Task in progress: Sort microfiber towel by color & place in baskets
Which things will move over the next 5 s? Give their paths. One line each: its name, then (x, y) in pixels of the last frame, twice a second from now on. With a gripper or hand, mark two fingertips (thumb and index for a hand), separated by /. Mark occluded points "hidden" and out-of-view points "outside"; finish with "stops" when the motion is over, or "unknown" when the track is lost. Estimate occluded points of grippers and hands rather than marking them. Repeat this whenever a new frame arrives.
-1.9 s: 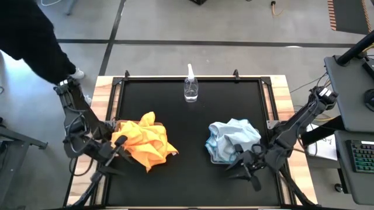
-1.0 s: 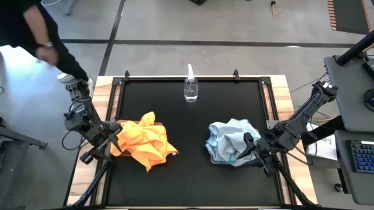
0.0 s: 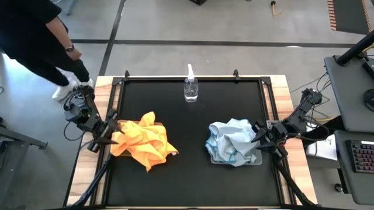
human hand with wristwatch: (71, 59)/(75, 60) (34, 70)/(39, 72) (32, 84)/(38, 86) (62, 107)/(68, 110) (51, 135)/(57, 136) (8, 205)/(16, 204) outside outside outside outside outside
robot's left gripper: (124, 136)/(118, 145) (126, 134)/(122, 143) (128, 149)/(122, 158) (123, 160)/(116, 167) (127, 162)/(120, 169) stops
robot's right gripper: (252, 151)/(249, 145) (252, 147)/(248, 141) (253, 149)/(249, 144) (265, 164)/(259, 159) (262, 165)/(257, 161) (260, 165)/(255, 161) (250, 158)/(246, 153) stops

